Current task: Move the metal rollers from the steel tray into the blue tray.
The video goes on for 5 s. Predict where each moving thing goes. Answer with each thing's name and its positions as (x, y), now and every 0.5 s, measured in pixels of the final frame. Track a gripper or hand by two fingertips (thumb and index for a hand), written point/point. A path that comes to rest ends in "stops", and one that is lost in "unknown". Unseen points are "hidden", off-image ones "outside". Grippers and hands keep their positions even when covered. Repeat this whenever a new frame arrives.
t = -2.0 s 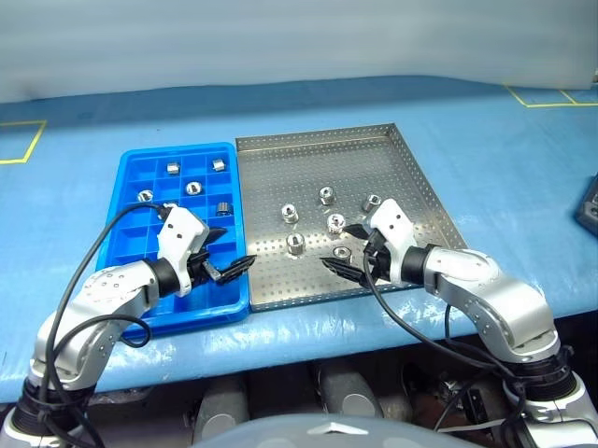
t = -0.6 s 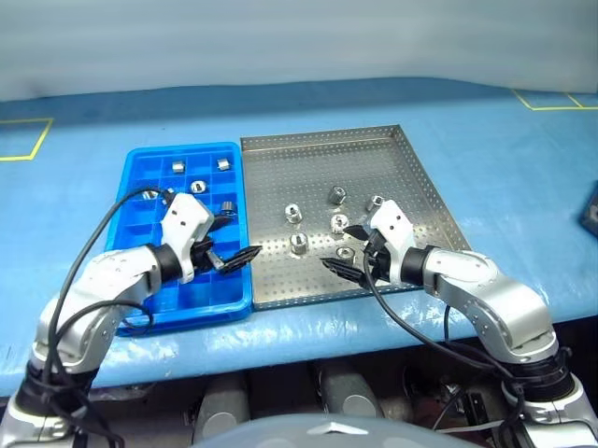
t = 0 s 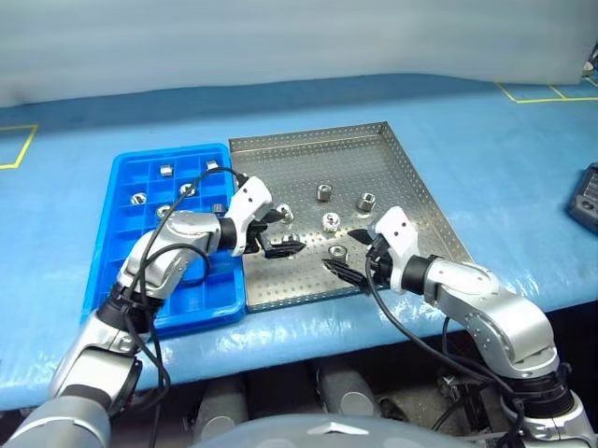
metal roller: (291, 243) (289, 245) (287, 240) (257, 211) (165, 197) (141, 225) hidden (125, 246) (110, 256) (118, 251) hidden
metal roller: (284, 214) hidden hidden hidden (300, 213) (305, 214) (302, 213) (283, 215) (273, 222) (270, 208) (198, 208)
metal roller: (331, 222) (326, 221) (325, 221) (324, 221) hidden hidden (345, 224) (328, 221) (315, 219) (320, 220) hidden
metal roller: (337, 254) (334, 253) (332, 253) (332, 253) hidden hidden hidden (335, 254) (323, 251) (328, 252) hidden
metal roller: (324, 193) (317, 193) (316, 193) (319, 194) (336, 196) (342, 197) (339, 196) (319, 193) (305, 192) (311, 192) (335, 195)
metal roller: (366, 202) (362, 201) (360, 200) (363, 201) (381, 206) (386, 209) (384, 207) (363, 201) (349, 197) (355, 199) (380, 207)
left gripper: (285, 215)/(306, 245) (288, 229)/(305, 257) (288, 227)/(302, 248) (258, 201)/(275, 213) (157, 196)/(179, 192) (142, 212)/(165, 208) (186, 154)/(225, 163) (271, 175)/(301, 189) (275, 211)/(298, 221) (266, 202)/(286, 210) (190, 205)/(211, 204)
right gripper: (347, 232)/(322, 259) (347, 232)/(321, 259) (346, 231)/(320, 256) (336, 227)/(310, 254) (303, 227)/(281, 261) (299, 226)/(278, 261) (313, 223)/(289, 254) (325, 228)/(299, 257) (331, 227)/(303, 255) (323, 223)/(295, 252) (291, 225)/(268, 261)

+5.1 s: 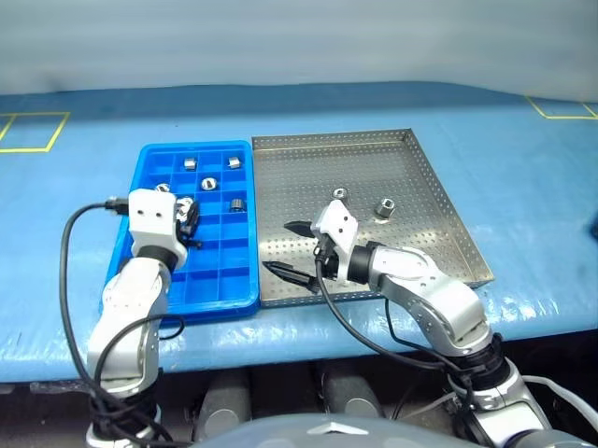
metal roller: hidden hidden hidden (140, 241) (124, 250) (111, 260) (97, 270) (125, 252) (156, 233) (161, 228) (143, 237)
metal roller: (184, 208) hidden hidden hidden hidden hidden (127, 291) (151, 276) (179, 258) (183, 254) (167, 261)
metal roller: hidden (349, 225) (345, 225) (341, 224) (324, 219) (312, 216) (299, 213) (242, 222) (170, 250) (136, 273) (124, 290)
metal roller: hidden hidden hidden (347, 256) (333, 254) (323, 252) (313, 251) hidden hidden hidden hidden
metal roller: (340, 196) (341, 196) (337, 196) (333, 195) hidden hidden hidden hidden (358, 201) (351, 200) (335, 197)
metal roller: (385, 208) (385, 208) (381, 206) (377, 204) (361, 200) (349, 198) (337, 195) (362, 203) (391, 212) (396, 213) (379, 207)
left gripper: (175, 205)/(196, 203) (194, 204)/(222, 205) (228, 183)/(259, 193) (262, 161)/(297, 180) (283, 177)/(310, 194) (289, 191)/(311, 206) (295, 205)/(311, 218) (234, 218)/(257, 223) (160, 248)/(189, 246) (146, 255)/(177, 255) (189, 231)/(223, 241)
right gripper: (284, 225)/(263, 262) (295, 225)/(273, 261) (316, 223)/(291, 255) (337, 221)/(309, 249) (343, 222)/(314, 250) (345, 223)/(315, 250) (347, 224)/(316, 251) (306, 227)/(283, 261) (264, 232)/(248, 274) (263, 232)/(246, 275) (298, 227)/(275, 261)

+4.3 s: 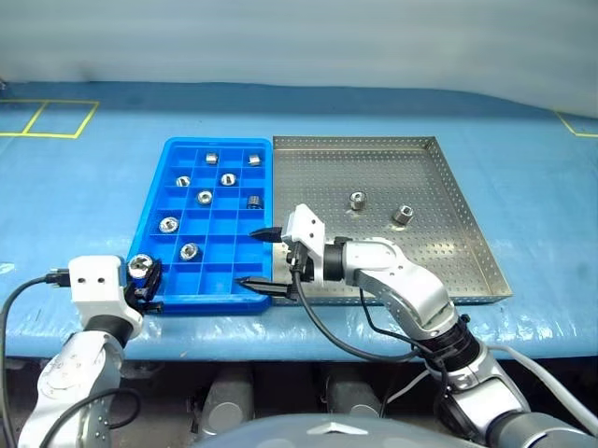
metal roller: (168, 225) (150, 234) (132, 242) (116, 250) (119, 248) (121, 246) (124, 245) (127, 243) (136, 237) (136, 237) (142, 234)
metal roller: (190, 251) (174, 258) (157, 265) (145, 272) (149, 271) (152, 270) (155, 268) (157, 267) (165, 262) stops
metal roller: (140, 266) (129, 283) (117, 300) (107, 315) (110, 311) (112, 308) (114, 306) (116, 304) (124, 297) (124, 297) (129, 293)
metal roller: hidden hidden hidden (327, 251) (325, 247) (301, 235) (303, 232) (306, 229) (306, 227) (306, 228) (292, 199)
metal roller: (358, 201) (341, 198) (325, 195) (311, 192) (314, 193) (317, 193) hidden hidden hidden (330, 194) hidden
metal roller: (403, 216) (386, 210) (369, 203) (355, 199) hidden hidden hidden (367, 203) (375, 204) (375, 204) (379, 206)
left gripper: (129, 264)/(159, 260) (172, 240)/(205, 247) (215, 217)/(251, 233) (261, 219)/(294, 247) (270, 233)/(303, 264) (278, 244)/(309, 275) (274, 242)/(306, 272) (270, 240)/(303, 269) (266, 239)/(301, 267) (264, 237)/(300, 264) (223, 221)/(264, 233)
right gripper: (249, 234)/(235, 280) (284, 229)/(263, 266) (319, 224)/(292, 253) (341, 232)/(311, 253) (339, 234)/(313, 254) (337, 235)/(312, 254) (323, 224)/(296, 239) (308, 213)/(280, 224) (305, 210)/(280, 217) (306, 216)/(289, 225) (294, 187)/(274, 198)
gloved human hand: outside outside outside (553, 371)/(541, 354) (428, 304)/(412, 295) (302, 242)/(291, 231) outside outside outside outside outside

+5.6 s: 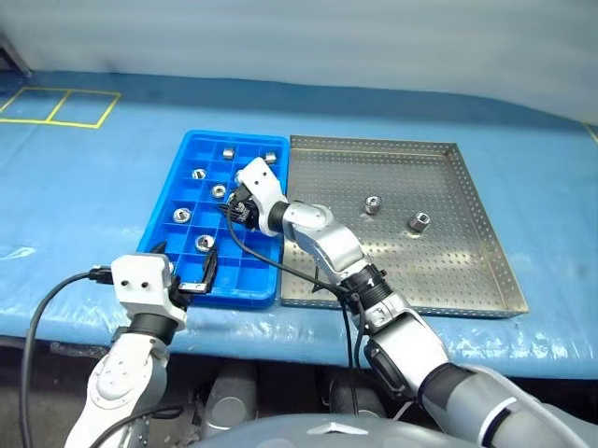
metal roller: (182, 216) (189, 213) (179, 217) (141, 234) (141, 234) (147, 232) (156, 227) (170, 220) (174, 218) (170, 222) (144, 234)
metal roller: (205, 244) (211, 241) (203, 244) (169, 259) (169, 259) (171, 259) hidden (194, 247) (199, 245) (196, 248) (173, 260)
metal roller: (165, 268) (170, 265) hidden (129, 293) (129, 293) (133, 290) (141, 284) (153, 275) (157, 273) hidden (134, 295)
metal roller: (238, 207) (241, 214) (229, 221) hidden hidden hidden (213, 227) hidden (233, 220) (229, 222) (206, 229)
metal roller: (373, 204) (380, 207) (372, 203) hidden hidden hidden (268, 191) (229, 230) (248, 238) (247, 253) (231, 259)
metal roller: (419, 222) (427, 226) (418, 220) (381, 206) (381, 206) (386, 208) (396, 211) (410, 217) (415, 218) (414, 217) hidden
left gripper: (166, 242)/(215, 245) (163, 244)/(214, 245) (198, 221)/(244, 230) (229, 208)/(271, 223) (226, 216)/(267, 228) (217, 223)/(259, 233) (200, 238)/(243, 245) (183, 265)/(229, 271) (198, 260)/(241, 269) (216, 243)/(259, 257) (239, 236)/(279, 253)
right gripper: (237, 194)/(219, 207) (239, 200)/(221, 215) (279, 165)/(255, 177) (341, 175)/(306, 177) (353, 184)/(317, 184) (324, 182)/(305, 186) (273, 180)/(256, 189) (229, 217)/(215, 235) (247, 217)/(236, 237) (291, 193)/(271, 211) (397, 181)/(350, 181)

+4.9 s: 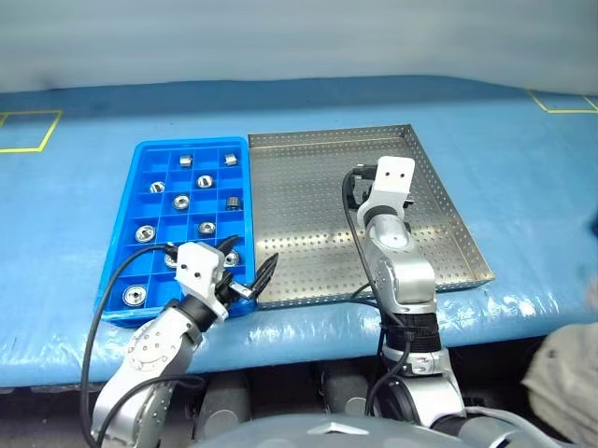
metal roller: (145, 233) (141, 236) (139, 237) (139, 237) (143, 236) (148, 234) (152, 231) (172, 223) (187, 216) (178, 219) (164, 225)
metal roller: (174, 259) (170, 261) (169, 262) (169, 262) (172, 261) (176, 259) (180, 257) (198, 248) (211, 243) (202, 247) (189, 252)
metal roller: (135, 295) (131, 298) (130, 299) (130, 299) (133, 296) (137, 293) (141, 290) (158, 278) (171, 270) hidden hidden
metal roller: (206, 229) (203, 230) (202, 231) (202, 231) (204, 230) (208, 229) (212, 228) (230, 223) (243, 219) (236, 221) (223, 224)
metal roller: hidden hidden (319, 223) (319, 223) (317, 222) (311, 219) (306, 216) (234, 228) (227, 262) (222, 274) (214, 280)
left gripper: (238, 235)/(278, 253) (244, 237)/(283, 256) (247, 238)/(285, 257) (245, 239)/(284, 257) (242, 240)/(282, 258) (239, 244)/(278, 260) (235, 247)/(274, 262) (185, 270)/(233, 276) (179, 283)/(229, 288) (189, 270)/(237, 280) (199, 253)/(245, 267)
right gripper: (396, 177)/(349, 177) (400, 196)/(354, 197) (400, 204)/(354, 206) (389, 200)/(345, 202) (362, 194)/(323, 196) (337, 199)/(310, 205) (312, 204)/(296, 213) (241, 219)/(219, 236) (235, 248)/(212, 271) (250, 246)/(228, 271) (268, 236)/(245, 263)
gloved human hand: (594, 308)/(588, 295) (435, 219)/(429, 208) (346, 210)/(329, 203) (470, 276)/(447, 261) outside outside outside outside outside outside (242, 253)/(231, 242)

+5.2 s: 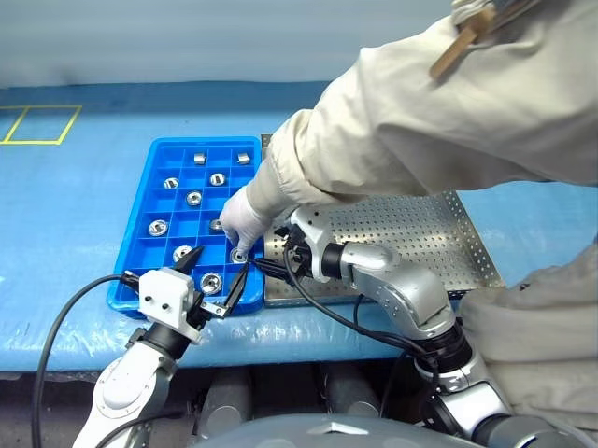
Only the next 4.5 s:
metal roller: (183, 254) (183, 254) (183, 254) (177, 248) (402, 138) hidden (357, 229) hidden hidden (366, 244)
metal roller: (239, 255) (203, 240) (194, 226) hidden (431, 148) hidden hidden hidden hidden hidden
gloved human hand: (242, 253)/(231, 242) (206, 247)/(196, 232) (200, 232)/(191, 216) (179, 245)/(171, 232) (397, 119)/(372, 145) outside (360, 228)/(349, 217) (528, 259)/(491, 238) (526, 307)/(501, 294) (524, 356)/(510, 349)

